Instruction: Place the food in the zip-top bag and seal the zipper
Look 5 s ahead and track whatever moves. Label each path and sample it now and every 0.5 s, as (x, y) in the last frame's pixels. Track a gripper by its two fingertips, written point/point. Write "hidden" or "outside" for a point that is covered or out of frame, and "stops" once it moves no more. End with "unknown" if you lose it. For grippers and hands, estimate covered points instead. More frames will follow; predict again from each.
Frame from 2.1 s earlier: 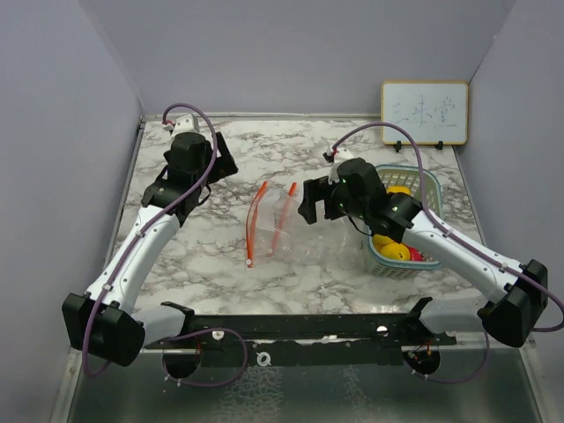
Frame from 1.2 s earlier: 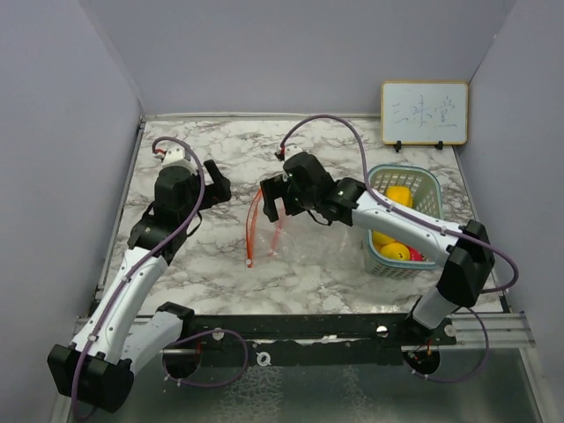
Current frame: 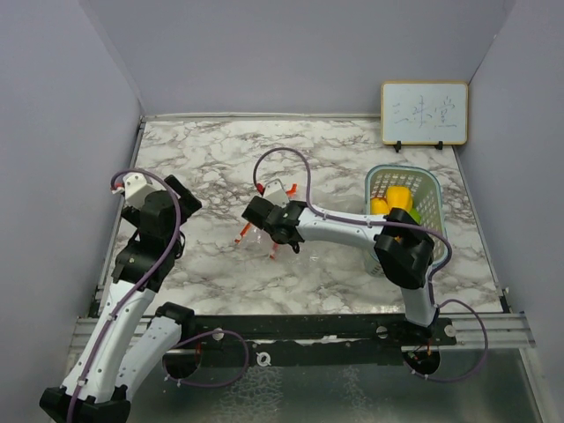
clear zip-top bag with orange zipper: (282, 222) (292, 219) (287, 212) (275, 214) (267, 213) (252, 200) (247, 191) (257, 202) (264, 218) (272, 221) (275, 219)
robot's left gripper: (159, 209)/(187, 190) (177, 205)/(202, 190) (226, 194)/(239, 190) (241, 201)/(250, 199) (253, 207)/(253, 207) (233, 185)/(233, 185) (238, 186)/(238, 186) (238, 188)/(238, 188) (234, 199)/(234, 199) (250, 206)/(250, 206) (261, 205)/(261, 205)
robot's right gripper: (291, 228)/(298, 225) (310, 207)/(312, 206) (313, 209)/(314, 208) (302, 212)/(304, 211) (296, 210)/(297, 209) (283, 183)/(303, 173) (246, 188)/(267, 183) (275, 196)/(294, 195) (309, 212)/(329, 214) (300, 211)/(332, 207) (347, 201)/(383, 209)

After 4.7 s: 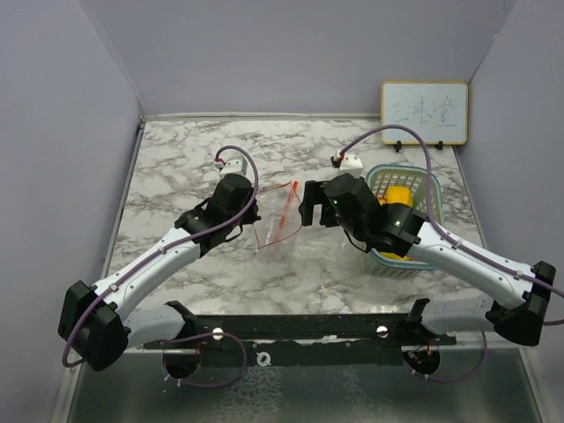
yellow lemon: (380, 208) (380, 208) (377, 213) (374, 220) (340, 196) (282, 198) (295, 203) (273, 221) (263, 229) stops
yellow pear: (395, 253) (395, 253) (390, 253) (384, 253) stops
red apple: hidden (412, 254) (408, 254) (401, 256) stops
yellow mango: hidden (384, 233) (381, 231) (376, 229) (375, 226) hidden hidden (375, 226) stops
robot's left gripper: (257, 206)/(257, 206) (261, 205)/(261, 205) (262, 204)/(262, 204) (263, 204)/(263, 204) (263, 205)/(263, 205) (265, 201)/(265, 201) (266, 200)/(266, 200) (268, 210)/(268, 210) stops
robot's right gripper: (302, 206)/(334, 203) (373, 205)/(408, 216) (375, 218)/(410, 229) (377, 225)/(402, 233) (342, 190)/(366, 191) (270, 208)/(291, 202) (282, 206)/(307, 204) (301, 203)/(333, 203) (376, 200)/(410, 212) (383, 202)/(415, 210) (391, 201)/(408, 205)

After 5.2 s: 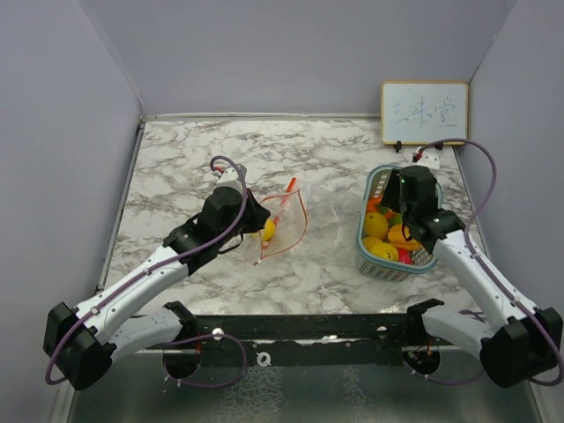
yellow lemon: (264, 228) (264, 228) (266, 230) (255, 238) stops
yellow bell pepper: hidden (352, 189) (287, 217) (288, 222) (269, 241) (271, 242) (271, 242) (270, 243) (269, 245) stops
yellow pear: (383, 253) (383, 253) (383, 253) (383, 253) (383, 253) (382, 254) (378, 259) (350, 244) (306, 219) (298, 230) (289, 242)
orange-yellow bell pepper: (403, 237) (405, 235) hidden hidden hidden hidden hidden hidden (398, 250) stops
red apple: (401, 256) (401, 256) hidden (401, 256) (401, 256) hidden (397, 271) stops
robot's right gripper: (388, 192)/(409, 196) (343, 190)/(355, 185) (282, 220)/(292, 212) (281, 212)/(306, 205) (337, 214)/(369, 221) (372, 238)/(405, 252) (370, 257)/(389, 263) (370, 222)/(392, 231) (293, 207)/(311, 205) (280, 207)/(307, 202) (332, 207)/(365, 215)

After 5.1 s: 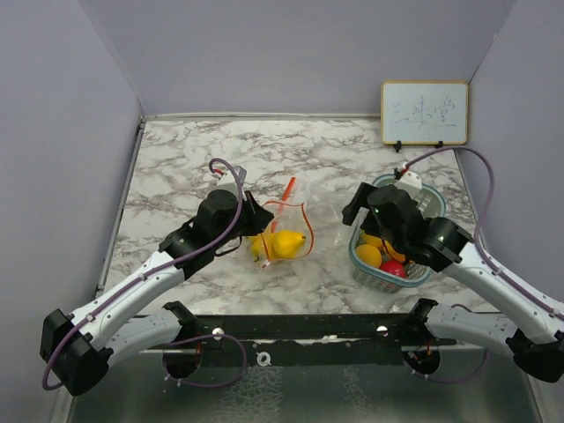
clear zip-top bag with orange zipper: (316, 225) (316, 225) (313, 221) (311, 220) (311, 219) (308, 217) (301, 211) (296, 207) (293, 205) stops
light blue plastic basket: (397, 233) (397, 233) (393, 231) (389, 236) (388, 238) (384, 236) (377, 231) (374, 227) stops
orange-yellow bell pepper: (398, 250) (398, 250) (396, 251) (395, 254) (395, 256) (390, 254) (382, 249) (378, 246) (379, 245) (377, 239) (370, 227)
red apple: (393, 270) (393, 270) (385, 268) (383, 274) (382, 277) (378, 274) (370, 268) (366, 263) (366, 262) (364, 261) (360, 261)
round orange fruit: (368, 256) (368, 256) (362, 253) (359, 260) (358, 263) (354, 259) (347, 253) (343, 248) (344, 246) (343, 245) (339, 244)
yellow mango: (373, 235) (373, 235) (370, 235) (367, 241) (367, 244) (363, 241) (357, 236) stops
dark orange pepper: hidden (380, 217) (378, 219) (375, 223) (374, 224) (372, 223) (368, 220) hidden hidden hidden hidden
robot's right gripper: (344, 209)/(377, 220) (376, 230)/(406, 246) (365, 219)/(393, 232) (376, 228)/(379, 229) (369, 220)/(400, 229) (367, 239)/(401, 247) (361, 238)/(390, 247) (352, 204)/(384, 213) (361, 223)/(394, 229) (371, 229)/(381, 231) (375, 206)/(380, 207)

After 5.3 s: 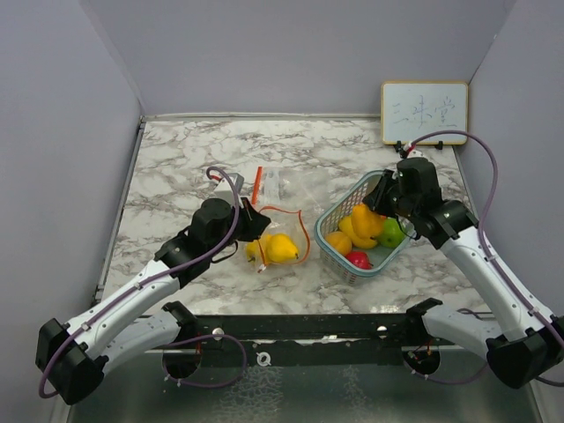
clear zip-top bag with orange zipper: (276, 239) (280, 237) (285, 235) (281, 242) (279, 239) (278, 235) (280, 231) (287, 226) (292, 219) (293, 216) (293, 215)
yellow lemon: (256, 243) (260, 242) (266, 241) (262, 248) (259, 245) (256, 241) (266, 233) (292, 221) (290, 217) stops
yellow bell pepper: (262, 249) (266, 248) (271, 248) (262, 255) (259, 252) (258, 248) (271, 245) (301, 246) (299, 242) (297, 239) (298, 237)
yellow pear: (281, 249) (284, 248) (288, 247) (284, 251) (282, 247) (280, 243) (285, 242) (297, 247) stops
orange-yellow bell pepper: (367, 220) (330, 226) (294, 234) (298, 246) (296, 245) (293, 241) (288, 242) (284, 248) (288, 245) stops
robot's left gripper: (269, 218)/(269, 218) (273, 216)/(273, 216) (277, 213)/(277, 213) (279, 219)/(279, 219) (274, 217)/(274, 217) (270, 209)/(270, 209) (269, 205)/(269, 205) (256, 219)/(258, 219) (249, 219)/(259, 221) (264, 239)/(274, 242) (273, 240)/(284, 245)
robot's right gripper: (366, 200)/(371, 201) (311, 199)/(314, 198) (290, 212)/(294, 212) (282, 211)/(310, 210) (303, 215)/(329, 212) (301, 225)/(321, 222) (306, 223)/(307, 223) (289, 209)/(291, 209) (304, 193)/(305, 194) (299, 186)/(300, 186) (298, 186)/(299, 186)

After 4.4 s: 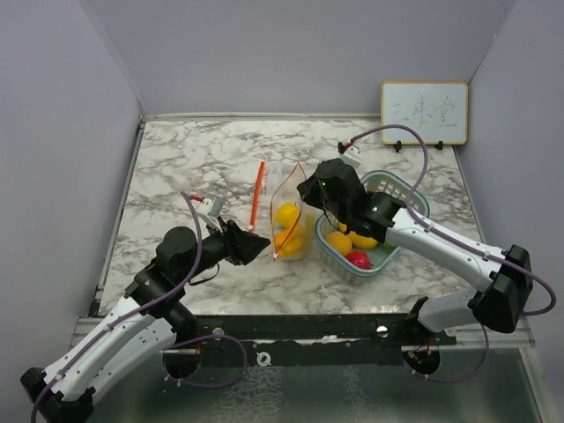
clear zip-top bag with orange zipper: (293, 216) (293, 215) (293, 214) (284, 220) (272, 228) (262, 243) (263, 252) (262, 252) (266, 246) (268, 245) (273, 253)
yellow lemon: (288, 216) (287, 216) (286, 216) (277, 222) (264, 232) (251, 253) (255, 257) (253, 261) (264, 266) (270, 271) (276, 278)
yellow bell pepper: (297, 239) (297, 237) (298, 236) (281, 245) (257, 258) (248, 278) (253, 286) (246, 284) (246, 275) (247, 273) (253, 283)
yellow pear: (294, 246) (294, 245) (293, 243) (286, 243) (274, 243) (269, 257) (276, 267) (276, 261) (285, 261) (290, 267) (295, 273)
orange-yellow bell pepper: (287, 242) (288, 241) (289, 241) (278, 241) (261, 241) (251, 258) (256, 262) (256, 262) (262, 251) (265, 248) (270, 255)
robot's left gripper: (261, 236)/(270, 240) (271, 239)/(283, 243) (278, 249)/(289, 253) (286, 253)/(286, 253) (254, 232)/(255, 232) (255, 246)/(256, 247) (253, 248)/(254, 248) (255, 248)/(256, 249) (240, 238)/(249, 247) (236, 226)/(250, 241) (237, 228)/(252, 245)
robot's right gripper: (300, 186)/(301, 187) (298, 186)/(299, 186) (296, 184)/(297, 185) (296, 185)/(297, 185) (307, 193)/(316, 194) (280, 222)/(286, 202) (269, 253)/(264, 234) (259, 252)/(258, 248) (267, 235)/(267, 234) (265, 240)/(265, 238) (274, 259)/(273, 257)

